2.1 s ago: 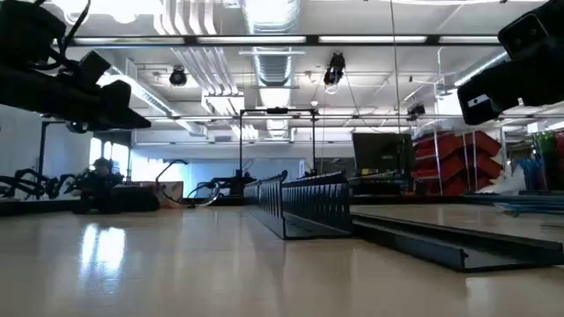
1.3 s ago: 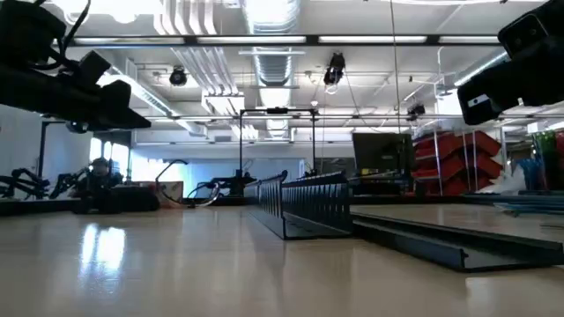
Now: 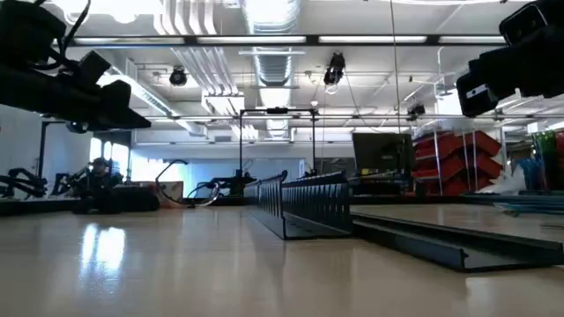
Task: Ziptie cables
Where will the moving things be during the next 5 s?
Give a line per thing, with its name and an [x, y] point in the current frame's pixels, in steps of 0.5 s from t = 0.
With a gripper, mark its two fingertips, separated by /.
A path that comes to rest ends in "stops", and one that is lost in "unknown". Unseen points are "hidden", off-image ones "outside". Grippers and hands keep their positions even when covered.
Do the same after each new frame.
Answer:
black slotted cable duct: [298, 204] [298, 204] [298, 204] [298, 204] [298, 204] [297, 204] [295, 204] [289, 204] [285, 203] [274, 200] [263, 196]
black duct cover: [448, 241] [448, 241] [448, 241] [448, 241] [448, 241] [449, 241] [455, 240] [455, 238] [441, 238] [382, 237] [310, 236]
left gripper: [151, 124]/[148, 126] [151, 124]/[148, 126] [151, 124]/[148, 126] [151, 120]/[149, 123] [156, 103]/[156, 109] [164, 98]/[165, 107] [181, 156]/[177, 164] [221, 195]/[214, 198] [248, 207]/[241, 206] [244, 206]/[236, 204] [231, 203]/[222, 199]
right gripper: [469, 63]/[460, 83] [438, 83]/[444, 75] [416, 102]/[421, 95] [359, 108]/[364, 112] [308, 136]/[312, 141] [269, 164]/[273, 170] [271, 173]/[278, 185] [262, 183]/[266, 188] [258, 182]/[263, 188] [255, 178]/[260, 183] [251, 173]/[256, 177]

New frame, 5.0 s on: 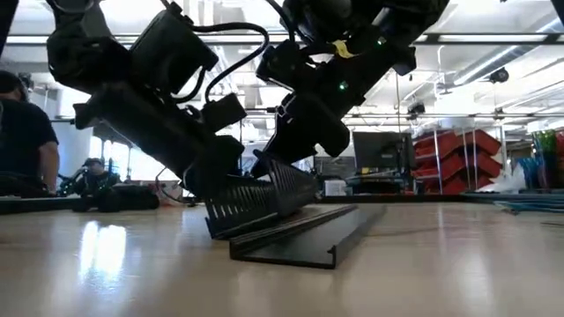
black slotted cable duct: [263, 196] [251, 198] [239, 200] [229, 202] [230, 201] [240, 199] [262, 197] stops
black duct cover: [310, 236] [310, 236] [310, 236] [309, 236] [299, 233] [280, 218] [319, 211] stops
left gripper: [231, 203]/[222, 199] [213, 130]/[204, 129] [195, 58]/[187, 59] [186, 7]/[181, 14] [211, 34]/[214, 55] [217, 33]/[221, 53] [231, 50]/[232, 68] [251, 77]/[248, 94] [284, 41]/[280, 63] [282, 53]/[278, 74] [281, 60]/[277, 80]
right gripper: [251, 173]/[256, 177] [270, 174]/[275, 178] [289, 176]/[294, 178] [317, 187]/[324, 189] [349, 225]/[363, 230] [263, 212]/[272, 217] [279, 184]/[286, 189] [432, 120]/[437, 123] [552, 187]/[562, 187] [546, 195]/[562, 197] [544, 201]/[562, 203]

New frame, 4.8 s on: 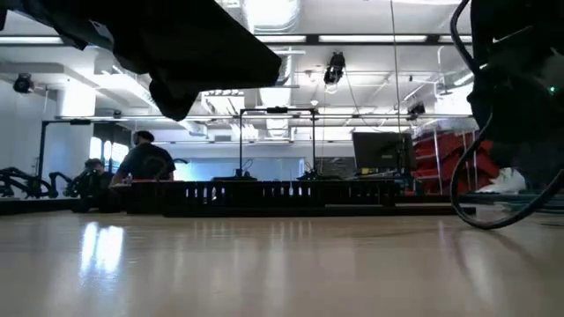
bundle of colored cables: [536, 207] [536, 207] [539, 203] [498, 132] [365, 153] [357, 146] [337, 129] [322, 112] [296, 99] [238, 95] [217, 101]
left gripper: [281, 60]/[277, 80] [281, 60]/[277, 80] [279, 66]/[274, 85] [302, 18]/[296, 37] [311, 0]/[305, 1] [338, 0]/[331, 0] outside outside [404, 8]/[380, 26] [349, 14]/[335, 26] [356, 30]/[347, 40]
right gripper: [542, 201]/[562, 203] [546, 203]/[562, 204] [562, 169]/[562, 169] outside outside outside outside outside outside outside outside

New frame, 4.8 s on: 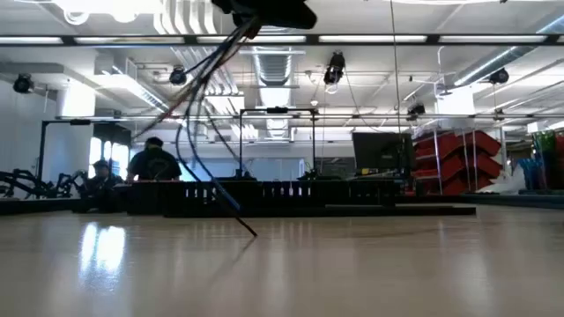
bundle of colored cables: [203, 92] [238, 114] [272, 136] [319, 170] [341, 208] [337, 244] stops
left gripper: [316, 18]/[308, 26] [416, 49]/[406, 63] [517, 81]/[503, 100] [562, 122]/[558, 138] [562, 199]/[562, 209] [479, 193]/[470, 197] [418, 198]/[407, 201] [368, 212]/[357, 214] [342, 212]/[332, 215] [351, 192]/[342, 198] [360, 171]/[352, 180]
right gripper: outside outside outside outside outside [523, 53]/[530, 58] [507, 106]/[520, 110] [486, 172]/[506, 175] [465, 213]/[488, 215] [445, 216]/[462, 217] [424, 219]/[437, 220]

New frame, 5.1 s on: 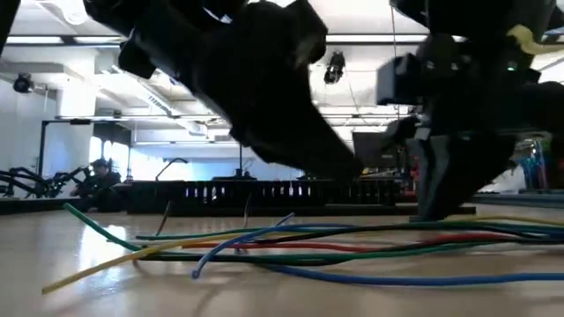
black zip tie: [493, 234] [457, 251] [421, 268] [423, 266] [422, 261] [427, 256] [444, 240] [440, 233] stops
left gripper: [362, 167]/[354, 177] [336, 163]/[330, 171] [310, 158]/[305, 165] [246, 141]/[241, 145] [217, 137]/[213, 142] [217, 145]/[213, 152] [241, 120]/[239, 130] [289, 122]/[287, 131] [330, 130]/[327, 141] [354, 135]/[351, 150] [378, 140]/[374, 159]
right gripper: [420, 219]/[432, 220] [370, 196]/[379, 198] [320, 173]/[327, 176] [309, 216]/[328, 218] [287, 207]/[305, 209] [282, 227]/[302, 227] [311, 198]/[324, 202] [337, 156]/[346, 165] [351, 141]/[357, 153] [356, 140]/[362, 154] [362, 139]/[367, 155]

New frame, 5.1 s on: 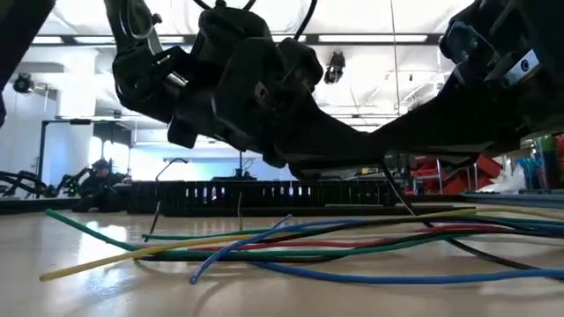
black zip tie: [439, 234] [440, 236] [440, 237] [441, 240] [442, 243] [441, 246] [439, 246] [438, 245] [432, 246] [423, 248] [424, 246]
left gripper: [382, 141]/[379, 161] [383, 149]/[380, 164] [384, 157]/[381, 168] [385, 159]/[382, 169] [389, 163]/[386, 173] [389, 164]/[386, 174] [390, 160]/[387, 171] [392, 155]/[387, 166] [389, 141]/[384, 153] [382, 122]/[379, 134] [379, 119]/[376, 131]
right gripper: [363, 139]/[368, 155] [363, 120]/[367, 137] [364, 101]/[366, 118] [404, 130]/[404, 148] [393, 173]/[398, 187] [379, 188]/[386, 202] [373, 185]/[380, 198] [369, 181]/[375, 192] [363, 170]/[369, 180] [358, 155]/[363, 165] [358, 152]/[364, 163]

